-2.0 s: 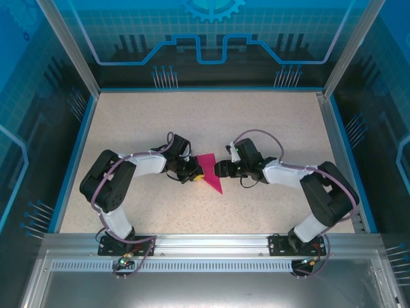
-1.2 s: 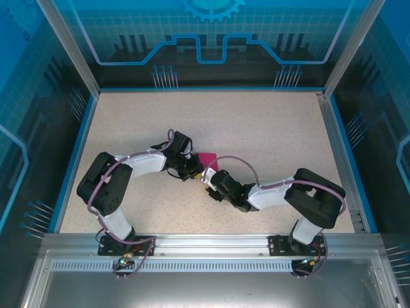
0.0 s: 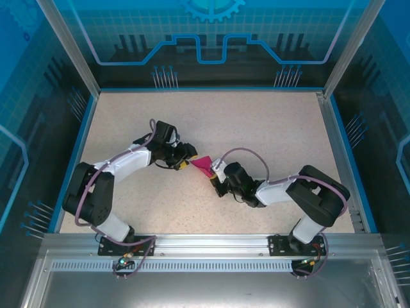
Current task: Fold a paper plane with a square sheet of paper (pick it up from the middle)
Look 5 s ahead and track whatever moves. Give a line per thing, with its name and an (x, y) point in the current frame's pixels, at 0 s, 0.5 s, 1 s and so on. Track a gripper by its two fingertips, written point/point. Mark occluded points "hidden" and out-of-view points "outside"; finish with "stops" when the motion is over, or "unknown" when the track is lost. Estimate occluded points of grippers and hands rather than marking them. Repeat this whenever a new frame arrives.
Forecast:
robot's left gripper: (188, 163)/(196, 156) (189, 169)/(196, 163) (197, 171)/(203, 166) (200, 172)/(205, 168) (204, 172)/(208, 169) (208, 172)/(211, 170) stops
robot's right gripper: (212, 178)/(212, 178) (213, 173)/(213, 173) (213, 176)/(213, 176) (215, 175)/(215, 175) (216, 176)/(216, 176) (216, 176)/(216, 176) (216, 176)/(216, 176) (216, 176)/(216, 176) (215, 176)/(216, 176) (216, 176)/(217, 177) (219, 181)/(220, 181)

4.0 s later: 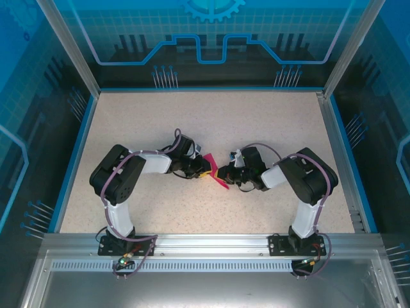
robot's right gripper: (215, 176)/(216, 176) (216, 176)/(217, 177) (219, 181)/(220, 181) (220, 181)/(220, 181) (220, 180)/(220, 180) (220, 180)/(220, 181) (219, 181)/(221, 182) (223, 183)/(223, 183) (223, 178)/(225, 178) (219, 182)/(224, 180) (220, 183)/(223, 182)

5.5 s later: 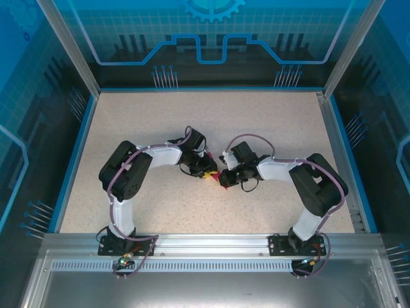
robot's right gripper: (220, 182)/(220, 182) (220, 180)/(220, 180) (220, 182)/(220, 182) (220, 182)/(220, 182) (220, 182)/(220, 182) (221, 181)/(222, 181) (219, 178)/(220, 178) (218, 183)/(219, 183) (221, 185)/(221, 185) (223, 186)/(224, 186) (226, 187)/(227, 187)

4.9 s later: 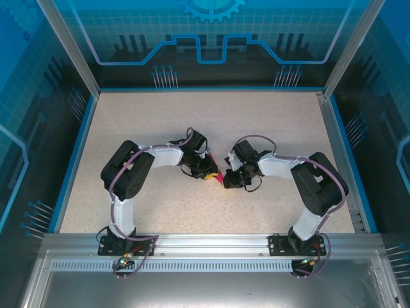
robot's left gripper: (214, 176)/(216, 175) (214, 176)/(216, 175) (214, 176)/(216, 175) (214, 176)/(216, 175) (214, 176)/(216, 175) (214, 176)/(216, 175) (214, 176)/(216, 175) (214, 176)/(216, 175) (215, 175)/(218, 173) (216, 177)/(218, 176) (209, 169)/(212, 168)

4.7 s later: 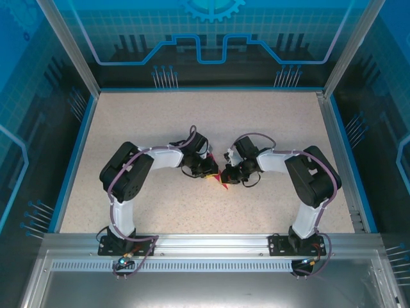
robot's left gripper: (214, 175)/(216, 174) (204, 164)/(206, 163) (192, 156)/(195, 154) (203, 156)/(206, 155) (215, 175)/(218, 174) (207, 168)/(210, 166) (194, 156)/(197, 155) (186, 149)/(193, 147) (202, 160)/(216, 157) (202, 166)/(216, 165) (203, 168)/(210, 167)
robot's right gripper: (222, 183)/(222, 183) (222, 183)/(222, 183) (222, 183)/(222, 183) (222, 183)/(222, 183) (222, 183)/(222, 183) (222, 183)/(222, 183) (222, 183)/(222, 183) (222, 177)/(229, 177) (236, 167)/(254, 169) (242, 170)/(261, 173) (243, 171)/(261, 174)

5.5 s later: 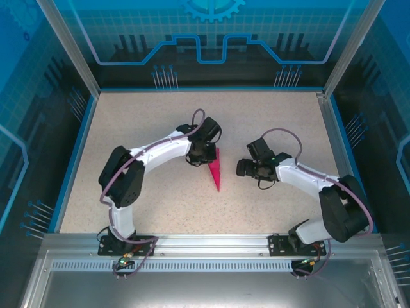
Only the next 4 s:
pink folded paper: (214, 163) (218, 166) (223, 169) stops
robot's left gripper: (208, 162)/(208, 162) (220, 156)/(220, 156) (221, 166)/(221, 166) (217, 170)/(217, 170) stops
robot's right gripper: (242, 170)/(261, 173) (232, 163)/(246, 168) (229, 166)/(238, 169) (223, 167)/(233, 170) (222, 170)/(235, 171) (216, 169)/(229, 170) (219, 174)/(231, 175) (220, 181)/(230, 181) (224, 180)/(228, 180)

